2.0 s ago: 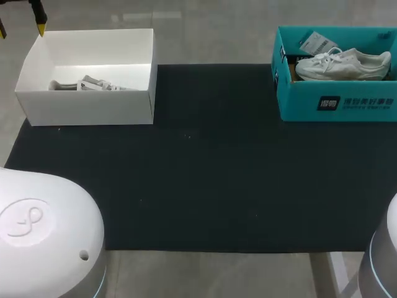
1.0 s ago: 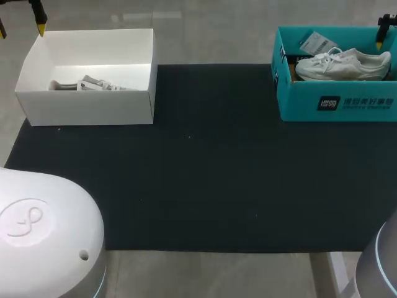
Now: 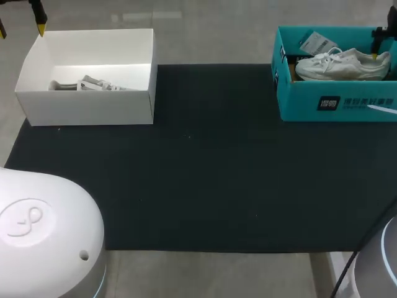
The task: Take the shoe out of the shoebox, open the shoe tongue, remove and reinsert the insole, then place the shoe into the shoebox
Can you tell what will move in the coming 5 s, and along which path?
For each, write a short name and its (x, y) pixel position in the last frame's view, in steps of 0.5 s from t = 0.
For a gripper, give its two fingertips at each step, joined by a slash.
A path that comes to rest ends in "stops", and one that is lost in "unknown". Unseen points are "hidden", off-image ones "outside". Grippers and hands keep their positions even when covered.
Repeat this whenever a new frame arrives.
white sneaker: (343, 67) (343, 67) (343, 67) (350, 60) (360, 46) (367, 21) (368, 12) (355, 12) (336, 16) (306, 32) (276, 48)
robot's right gripper: (375, 60)/outside (373, 67)/(393, 69) (374, 74)/(390, 75) (385, 75)/(390, 75) outside outside outside outside (391, 12)/(396, 12) (362, 25)/(368, 25) (332, 49)/(337, 49)

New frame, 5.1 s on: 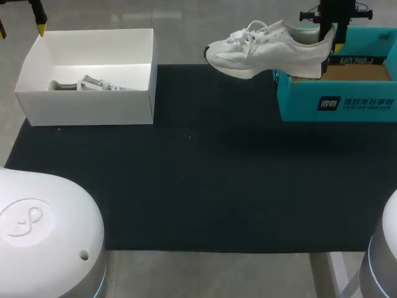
white sneaker: (270, 52) (260, 66) (250, 79) (250, 80) (245, 106) (236, 123) (229, 139) (231, 153) (233, 167) (235, 179) (235, 181)
robot's right gripper: (326, 53)/(332, 53) (308, 79)/(314, 78) (307, 78)/(312, 77) (307, 78)/(312, 78) (303, 103)/(309, 103) (297, 124)/(303, 124) (285, 142)/(291, 142) (283, 168)/(288, 168) (288, 176)/(293, 176) (285, 182)/(295, 183) (262, 163)/(295, 163)

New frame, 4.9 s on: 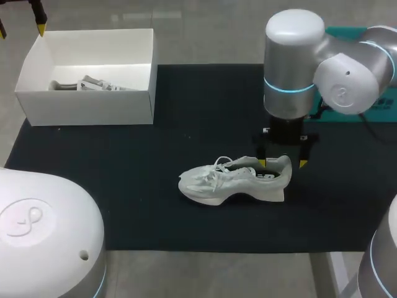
robot's right gripper: (267, 167)/(296, 168) (263, 154)/(295, 148) (275, 156)/(295, 141) (286, 163)/(289, 142) (301, 157)/(294, 131) (306, 163)/(299, 134) (304, 180)/(302, 153) (297, 195)/(297, 169) (284, 193)/(284, 167) (277, 195)/(275, 170) (272, 196)/(270, 173)

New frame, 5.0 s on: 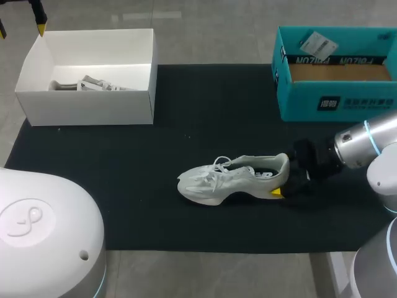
robot's left gripper: (40, 36)/(5, 38) (40, 36)/(5, 38) (40, 35)/(5, 38) (44, 27)/(10, 40) (49, 22)/(25, 42) (62, 31)/(52, 52) (102, 61)/(111, 81) (135, 81)/(146, 102) (141, 83)/(151, 104) (140, 84)/(151, 105) (154, 88)/(181, 105)

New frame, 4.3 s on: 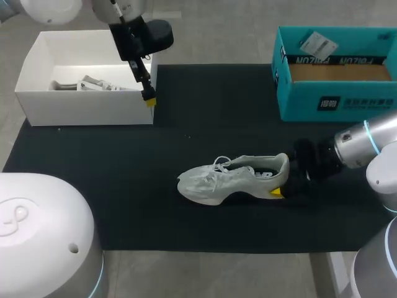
robot's left gripper: (141, 83)/(151, 104) (146, 85)/(166, 104) (162, 104)/(195, 116) (192, 140)/(226, 146) (219, 159)/(253, 166) (234, 156)/(267, 160) (231, 164)/(263, 169) (227, 165)/(257, 171) (219, 165)/(248, 170) (217, 161)/(246, 163) (233, 167)/(240, 167)

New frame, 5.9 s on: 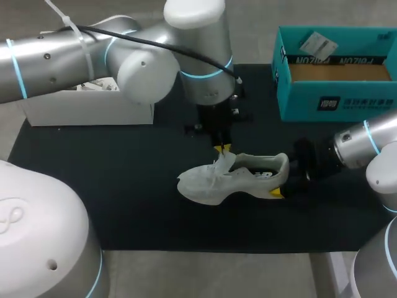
robot's left gripper: (224, 150)/(224, 150) (198, 157)/(198, 157) (184, 165)/(186, 165) (184, 151)/(208, 152) (203, 132)/(229, 144) (212, 121)/(225, 144) (227, 122)/(225, 145) (231, 134)/(231, 136) (233, 134)/(233, 134) (247, 149)/(247, 149) (261, 165)/(261, 165)

